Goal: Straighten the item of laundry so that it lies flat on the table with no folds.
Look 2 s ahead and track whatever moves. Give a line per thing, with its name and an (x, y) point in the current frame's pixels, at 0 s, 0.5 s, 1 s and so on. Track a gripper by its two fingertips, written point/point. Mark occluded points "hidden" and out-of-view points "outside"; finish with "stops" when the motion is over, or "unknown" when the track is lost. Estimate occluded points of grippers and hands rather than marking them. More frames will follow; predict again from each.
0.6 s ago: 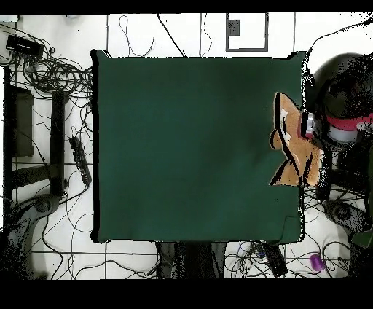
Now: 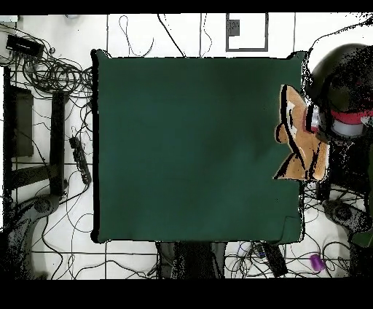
orange patterned towel: (301, 138) (302, 134) (300, 131) (290, 126) (283, 115)
gripper: (325, 133)/(325, 133) (327, 129)/(327, 129) (324, 125)/(324, 125) (312, 119)/(312, 119) (301, 107)/(301, 107)

